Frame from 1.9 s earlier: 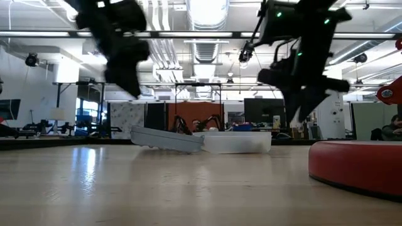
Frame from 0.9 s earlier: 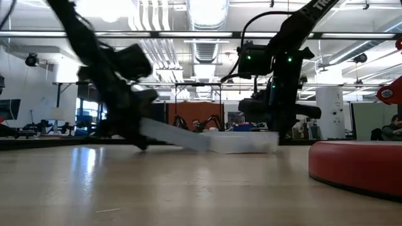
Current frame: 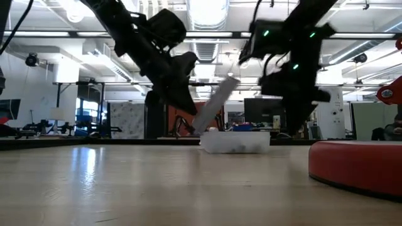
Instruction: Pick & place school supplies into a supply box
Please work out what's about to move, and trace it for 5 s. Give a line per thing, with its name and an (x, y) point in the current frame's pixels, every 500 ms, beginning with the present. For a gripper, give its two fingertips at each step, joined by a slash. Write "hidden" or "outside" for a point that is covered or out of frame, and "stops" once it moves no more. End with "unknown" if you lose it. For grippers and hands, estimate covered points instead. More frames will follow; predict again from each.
translucent supply box with gray lid: (231, 127) (237, 136) (237, 137) (223, 137) (222, 137) (222, 137) (223, 137) (220, 137) (214, 137) (209, 136) (207, 136)
robot's left gripper: (195, 111)/(195, 111) (217, 95)/(217, 95) (238, 131)/(238, 131) (228, 124)/(228, 124) (226, 125)/(226, 125) (225, 126)/(225, 126) (225, 126)/(225, 126) (222, 130)/(222, 130) (221, 132)/(221, 132) (209, 96)/(209, 96) (182, 125)/(182, 125)
robot's right gripper: (291, 137)/(291, 137) (314, 117)/(315, 117) (286, 131)/(286, 131) (259, 135)/(259, 136) (247, 145)/(247, 145) (249, 132)/(249, 133) (245, 139)/(245, 139) (238, 139)/(238, 139) (240, 148)/(240, 148) (247, 138)/(247, 139) (232, 133)/(232, 133)

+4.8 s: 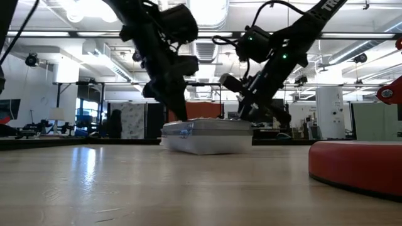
translucent supply box with gray lid: (207, 136) (207, 136) (179, 136) (158, 136) (152, 136) stops
robot's left gripper: (183, 120)/(183, 120) (185, 118)/(185, 118) (187, 116)/(187, 116) (179, 120)/(179, 120) (176, 131)/(176, 131) (168, 142)/(168, 142) (172, 142)/(172, 142) (179, 105)/(179, 105) (155, 40)/(155, 40) (121, 53)/(121, 53) (90, 20)/(90, 20)
robot's right gripper: (235, 130)/(235, 130) (234, 138)/(234, 138) (217, 141)/(217, 141) (211, 128)/(211, 128) (195, 135)/(195, 136) (191, 142)/(191, 142) (198, 153)/(199, 154) (214, 119)/(214, 119) (234, 52)/(234, 52) (302, 35)/(302, 35) (323, 2)/(323, 2)

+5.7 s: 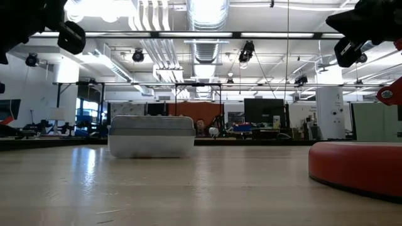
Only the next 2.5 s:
robot's left gripper: outside (80, 2)/(80, 1) (88, 21)/(88, 21) (95, 47)/(94, 47) (96, 72)/(96, 72) (94, 91)/(94, 90)
robot's right gripper: (327, 21)/(327, 21) (324, 47)/(324, 47) (329, 47)/(329, 47) stops

